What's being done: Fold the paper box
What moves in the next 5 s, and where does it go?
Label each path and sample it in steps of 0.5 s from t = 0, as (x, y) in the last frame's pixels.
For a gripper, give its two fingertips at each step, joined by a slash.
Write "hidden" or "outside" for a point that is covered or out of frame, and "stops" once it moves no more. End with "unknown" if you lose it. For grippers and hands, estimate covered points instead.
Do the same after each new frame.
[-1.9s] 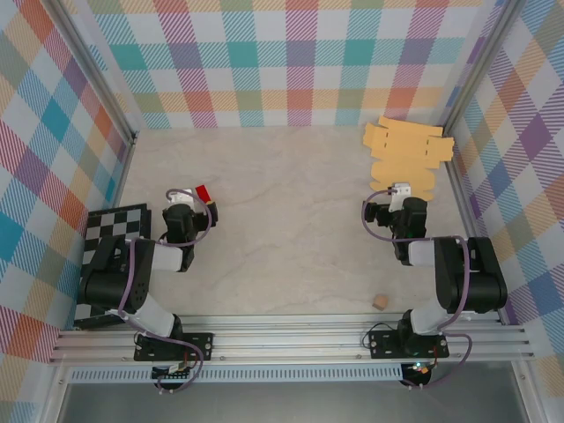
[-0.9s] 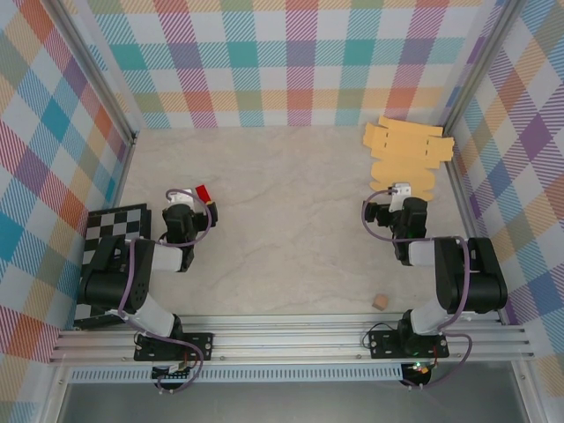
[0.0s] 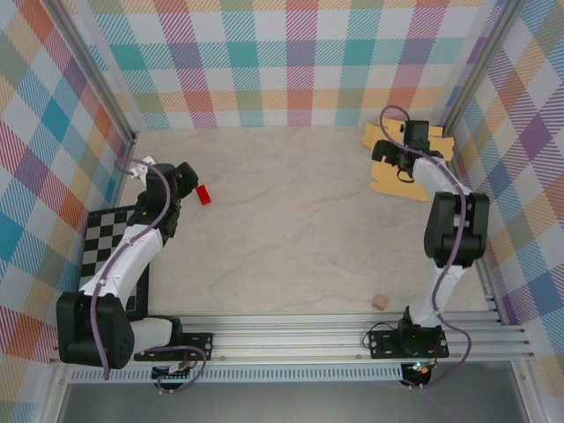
yellow paper box: (406, 157) (406, 157) (394, 173) (353, 205) (337, 219) (337, 219) (333, 218) (320, 215) (314, 213) (310, 213) (309, 215)
robot's left gripper: (155, 189)/(182, 170) (195, 187)/(223, 173) (203, 194)/(230, 179) (218, 210)/(244, 196) (244, 210)/(265, 201) (280, 195)/(293, 191) (297, 193)/(297, 193) (283, 179)/(283, 179) (277, 183)/(278, 183) (274, 178)/(274, 179) (273, 177)/(273, 178)
robot's right gripper: (380, 151)/(408, 159) (371, 166)/(395, 176) (357, 187)/(381, 196) (314, 233)/(340, 235) (302, 219)/(328, 210) (322, 190)/(341, 176) (321, 184)/(332, 167) (330, 174)/(333, 159) (332, 178)/(333, 167) (331, 183)/(331, 174) (335, 183)/(335, 180)

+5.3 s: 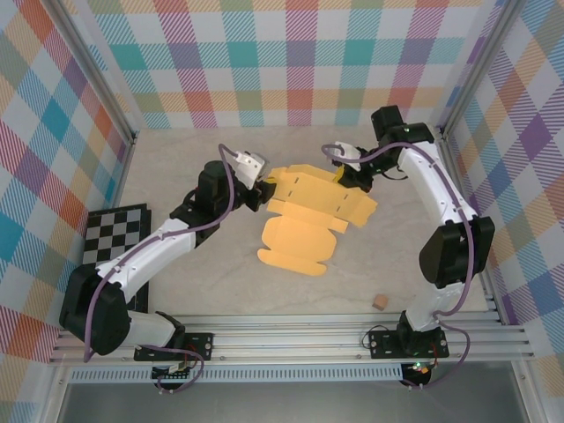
yellow paper box: (308, 216) (309, 218) (310, 221) (309, 224) (310, 235) (314, 240) (318, 235) (318, 237) (318, 238) (318, 239) (320, 243)
robot's left gripper: (265, 173)/(275, 181) (259, 156)/(268, 154) (277, 179)/(288, 173) (290, 187)/(300, 182) (288, 202)/(297, 198) (280, 208)/(288, 204) (269, 243)/(277, 240) (275, 231)/(286, 230) (283, 228)/(293, 227) (293, 222)/(299, 221) (288, 219)/(298, 217)
robot's right gripper: (335, 182)/(335, 181) (332, 189)/(332, 188) (328, 189)/(328, 188) (326, 186)/(326, 185) (325, 199)/(325, 198) (327, 206)/(327, 205) (329, 202)/(329, 201) (328, 202)/(328, 202) (329, 204)/(329, 204) stops

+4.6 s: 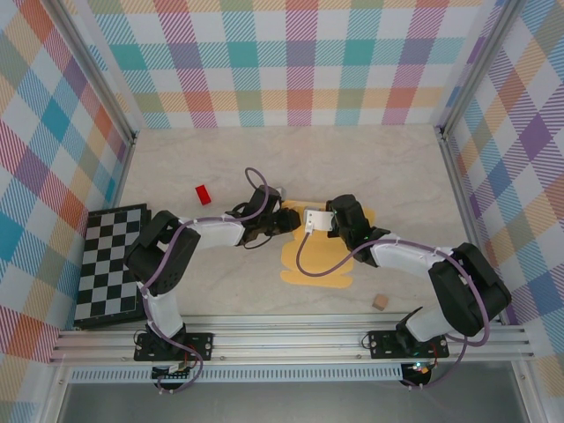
yellow paper box: (318, 240) (320, 244) (322, 248) (327, 251) (332, 253) (336, 255) (338, 257) (338, 258) (336, 258) (332, 257) (327, 257)
robot's left gripper: (294, 223)/(299, 221) (283, 212)/(293, 211) (234, 203)/(242, 202) (267, 223)/(273, 225) (282, 236)/(287, 240) (287, 234)/(295, 239) (288, 235)/(299, 241) (288, 240)/(299, 245) (290, 240)/(302, 246) (294, 241)/(307, 246) (289, 235)/(303, 240)
robot's right gripper: (328, 206)/(328, 206) (328, 208)/(328, 208) (327, 214)/(327, 214) (325, 212)/(325, 212) (326, 217)/(326, 217) (327, 218)/(327, 218) (329, 219)/(329, 219) (329, 220)/(329, 220) (329, 220)/(329, 219) (329, 223)/(329, 223) (327, 225)/(326, 225)

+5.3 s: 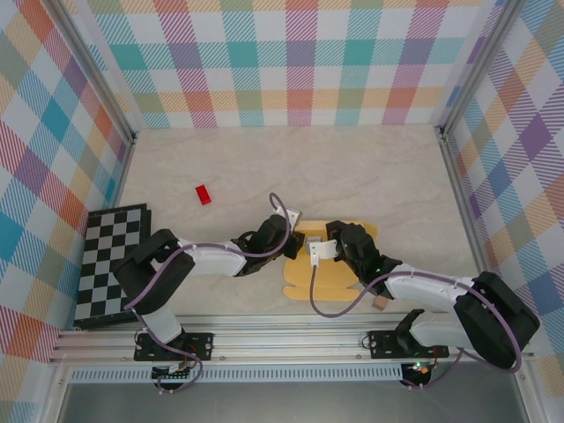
yellow paper box: (325, 257) (308, 256) (303, 257) (303, 257) (303, 257) (303, 256) (302, 256) (299, 255) (302, 248) stops
robot's left gripper: (294, 232)/(300, 234) (288, 225)/(290, 226) (282, 223)/(284, 224) (285, 225)/(287, 226) (285, 227)/(290, 230) (260, 232)/(271, 238) (278, 230)/(285, 234) (282, 235)/(286, 238) (284, 228)/(285, 228) (280, 226)/(285, 227) (266, 219)/(278, 222)
robot's right gripper: (328, 226)/(328, 225) (328, 235)/(328, 228) (321, 211)/(331, 201) (312, 225)/(324, 220) (310, 226)/(321, 221) (309, 226)/(320, 220) (308, 226)/(319, 220) (307, 228)/(317, 222) (308, 221)/(318, 217) stops

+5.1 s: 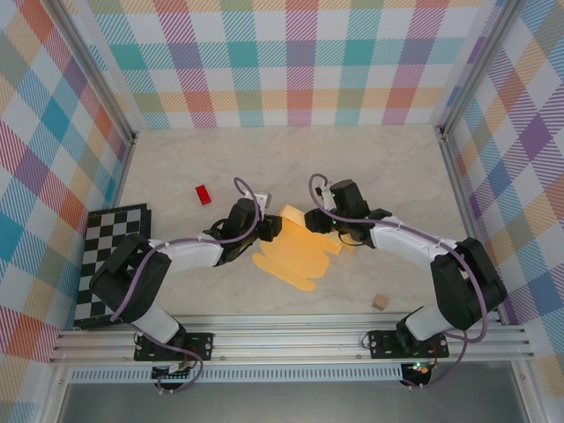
yellow paper box: (300, 245) (300, 245) (300, 243) (300, 241) (297, 240) (293, 239) (290, 238) (289, 236) stops
robot's left gripper: (268, 217)/(279, 220) (278, 219)/(288, 222) (284, 217)/(286, 218) (278, 219)/(280, 219) (267, 220)/(268, 220) (265, 220)/(266, 220) (264, 221)/(265, 221) (261, 220)/(262, 220) stops
robot's right gripper: (308, 219)/(318, 217) (307, 219)/(317, 218) (307, 218)/(317, 217) (315, 215)/(329, 212) (320, 206)/(335, 207) (307, 212)/(321, 216) (306, 214)/(309, 215) (320, 210)/(329, 213) (319, 225)/(328, 228) (314, 218)/(320, 220) (302, 219)/(308, 221)

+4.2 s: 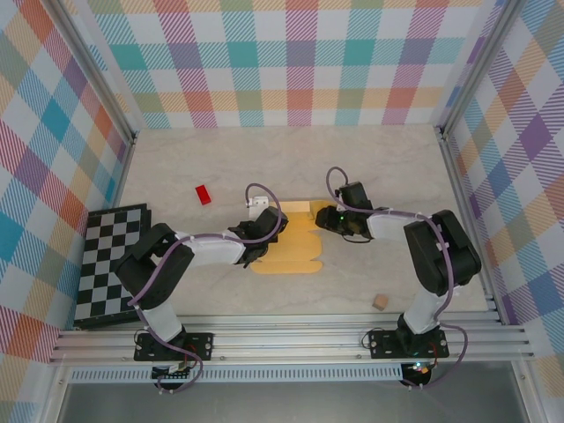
robot's right gripper: (318, 220)/(327, 224) (307, 218)/(314, 220) (298, 217)/(304, 219) (291, 213)/(298, 215) (292, 221)/(301, 224) (330, 193)/(342, 193) (339, 216)/(346, 205) (325, 228)/(327, 216) (314, 234)/(315, 223) (308, 222)/(314, 213) (308, 206)/(310, 205)

